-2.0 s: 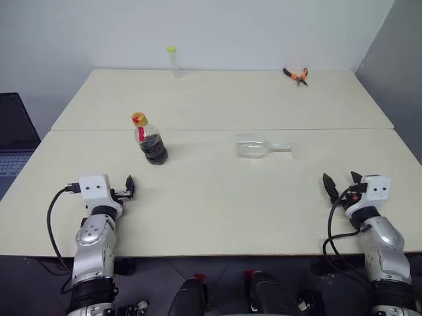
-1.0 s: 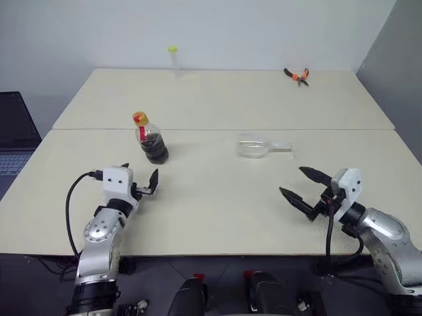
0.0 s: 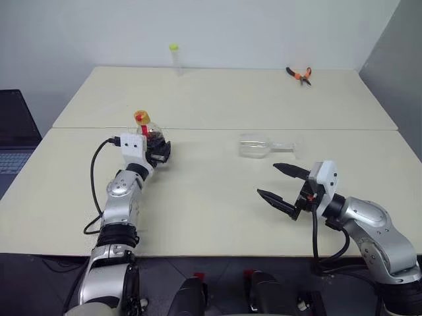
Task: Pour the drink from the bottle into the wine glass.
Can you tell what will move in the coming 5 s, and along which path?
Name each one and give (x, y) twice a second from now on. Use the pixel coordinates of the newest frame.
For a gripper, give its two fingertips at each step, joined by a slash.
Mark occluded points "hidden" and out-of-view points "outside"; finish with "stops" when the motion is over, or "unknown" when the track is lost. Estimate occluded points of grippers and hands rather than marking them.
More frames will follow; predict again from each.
plastic cola bottle: (151, 140) (156, 140) (199, 153) (226, 170) (248, 185) (249, 185) (249, 185) (248, 185) (247, 185) (244, 189) (240, 196)
yellow bottle cap: (140, 118) (145, 118) (196, 130) (229, 148) (257, 164) (258, 165) (259, 165) (259, 164) (259, 165) (257, 169) (253, 176)
left gripper: (140, 138)/(169, 141) (146, 134)/(168, 138) (192, 147)/(213, 155) (224, 164)/(239, 176) (251, 177)/(260, 192) (252, 178)/(262, 193) (252, 178)/(262, 193) (251, 178)/(261, 193) (251, 178)/(261, 193) (249, 182)/(258, 197) (246, 188)/(253, 204)
right gripper: (257, 190)/(273, 165) (255, 186)/(271, 161) (254, 196)/(269, 164) (251, 182)/(269, 155) (248, 173)/(268, 150) (251, 163)/(256, 156) (253, 165)/(257, 157) (251, 169)/(260, 155) (249, 170)/(260, 156) (250, 174)/(256, 159) (249, 181)/(250, 166)

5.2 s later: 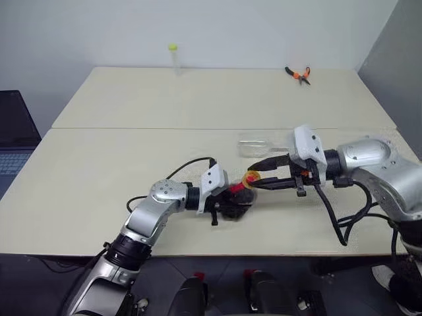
plastic cola bottle: (238, 198) (242, 189) (247, 176) (245, 178) (245, 179) (242, 181) (235, 191) (237, 186) (239, 182) stops
yellow bottle cap: (252, 178) (254, 167) (257, 152) (256, 155) (256, 156) (255, 158) (251, 167) (252, 162) (253, 157) stops
left gripper: (245, 190)/(251, 206) (245, 181)/(253, 196) (245, 169)/(255, 184) (245, 170)/(255, 184) (246, 170)/(256, 185) (245, 173)/(254, 188) (241, 182)/(249, 198) (242, 177)/(251, 193) (243, 172)/(253, 188) stops
right gripper: (249, 184)/(247, 169) (246, 175)/(254, 159) (240, 163)/(263, 145) (241, 159)/(263, 145) (243, 157)/(262, 144) (246, 158)/(254, 149) (247, 171)/(245, 157) (244, 161)/(253, 146) (242, 152)/(261, 134) (249, 159)/(270, 139) (258, 171)/(278, 150)

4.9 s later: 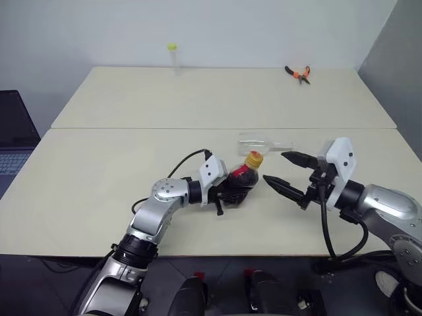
plastic cola bottle: (241, 182) (241, 182) (240, 181) (240, 181) (240, 179) (240, 179) (241, 178) (240, 173) (206, 157) (150, 132) (158, 130)
yellow bottle cap: (255, 159) (255, 158) (255, 158) (255, 158) (254, 156) (265, 153) (301, 170) (314, 193) hidden hidden hidden
left gripper: (243, 172)/(253, 188) (243, 172)/(253, 188) (243, 172)/(253, 188) (243, 172)/(253, 188) (243, 171)/(253, 186) (242, 169)/(253, 184) (243, 169)/(255, 183) (240, 164)/(253, 178) (202, 151)/(217, 160) (138, 130)/(159, 133) (145, 126)/(168, 129)
right gripper: (262, 175)/(281, 153) (243, 153)/(264, 136) (246, 161)/(266, 145) (244, 164)/(261, 151) (245, 157)/(259, 151) (256, 152)/(270, 148) (292, 171)/(306, 166) (300, 195)/(320, 188) (268, 195)/(288, 178) (222, 188)/(237, 157) (212, 190)/(225, 158)

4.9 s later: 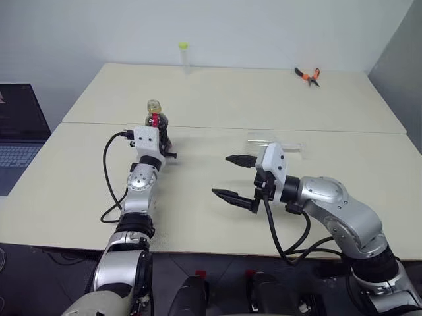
plastic cola bottle: (158, 128) (158, 137) (152, 139) stops
clear wine glass: (267, 145) (267, 145) (267, 145) (267, 145) (267, 145) (266, 144) (265, 136) (251, 132) (222, 143) stops
left gripper: (146, 125)/(166, 128) (144, 131)/(175, 132) (140, 144)/(169, 146) (174, 149)/(199, 162) (205, 148)/(224, 169) (211, 153)/(228, 174) (207, 152)/(225, 173) (195, 156)/(213, 177) (186, 166)/(202, 187) (185, 164)/(202, 185) (185, 161)/(201, 183)
right gripper: (212, 190)/(225, 158) (211, 191)/(225, 160) (220, 192)/(233, 161) (246, 172)/(264, 146) (271, 152)/(284, 126) (273, 148)/(280, 128) (274, 140)/(277, 128) (257, 141)/(263, 135) (219, 157)/(228, 154) (217, 161)/(230, 152) (215, 164)/(232, 150)

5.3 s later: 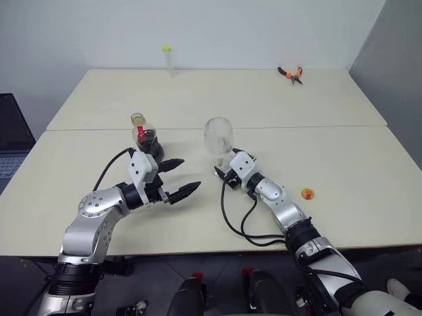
plastic cola bottle: (152, 139) (152, 139) (152, 139) (152, 139) (152, 139) (155, 135) (178, 119) (204, 101) (205, 97) (208, 95) (210, 91)
clear wine glass: (220, 146) (225, 141) (229, 140) stops
left gripper: (185, 160)/(201, 182) (185, 160)/(202, 182) (166, 158)/(189, 173) (127, 144)/(163, 136) (135, 137)/(163, 136) (143, 129)/(166, 133) (167, 114)/(186, 122) (196, 95)/(207, 107) (200, 96)/(207, 94) (205, 99)/(212, 86) (206, 96)/(216, 80)
right gripper: (214, 166)/(233, 149) (219, 167)/(236, 150) (223, 183)/(239, 162) (220, 193)/(235, 165) (217, 188)/(232, 159) (215, 183)/(232, 153) (224, 166)/(244, 139) (231, 146)/(257, 124) (227, 143)/(252, 123) (228, 139)/(253, 121) (229, 139)/(254, 121)

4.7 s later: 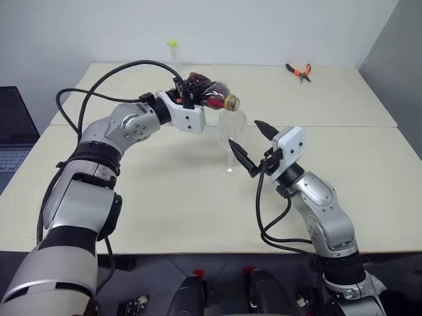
plastic cola bottle: (209, 93) (209, 91) (207, 92) (204, 92) (201, 92) (199, 92) (199, 92) (200, 91) (201, 92) (180, 75) (151, 107)
left gripper: (206, 98)/(214, 83) (206, 96)/(215, 81) (204, 96)/(214, 82) (200, 97)/(207, 83) (197, 97)/(203, 83) (195, 97)/(200, 84) (195, 97)/(200, 84) (196, 97)/(202, 82) (197, 96)/(202, 83) (169, 72)/(184, 86) (139, 106)/(159, 111)
right gripper: (229, 139)/(255, 120) (229, 139)/(254, 121) (229, 140)/(254, 122) (228, 140)/(253, 122) (228, 142)/(253, 123) (228, 142)/(253, 123) (228, 143)/(253, 123) (228, 144)/(253, 123) (228, 144)/(252, 123) (223, 149)/(247, 126) (211, 167)/(230, 138)

